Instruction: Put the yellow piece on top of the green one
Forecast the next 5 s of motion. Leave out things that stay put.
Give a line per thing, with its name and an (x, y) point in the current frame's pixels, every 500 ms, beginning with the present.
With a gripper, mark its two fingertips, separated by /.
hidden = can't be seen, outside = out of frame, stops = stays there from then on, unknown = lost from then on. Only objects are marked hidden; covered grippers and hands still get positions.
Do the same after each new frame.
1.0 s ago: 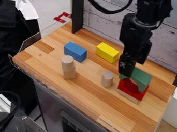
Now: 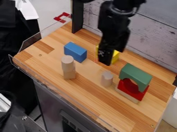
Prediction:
yellow rectangular block: (108, 53) (108, 53) (108, 53) (108, 53) (108, 53) (120, 48) (137, 41) (144, 57) (145, 64) (144, 66) (144, 68)
black robot gripper: (105, 64)/(119, 51) (101, 51)/(115, 40) (99, 46)/(112, 36) (100, 51)/(111, 42) (102, 55)/(111, 47) (112, 51)/(122, 43) (129, 43)/(141, 34) (136, 59)/(147, 49) (137, 67)/(149, 57) (136, 70)/(148, 59) (135, 73)/(148, 61)

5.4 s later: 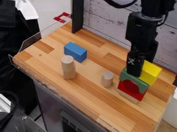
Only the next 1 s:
black robot gripper: (134, 75)/(147, 63) (123, 55)/(137, 44) (93, 43)/(107, 33)

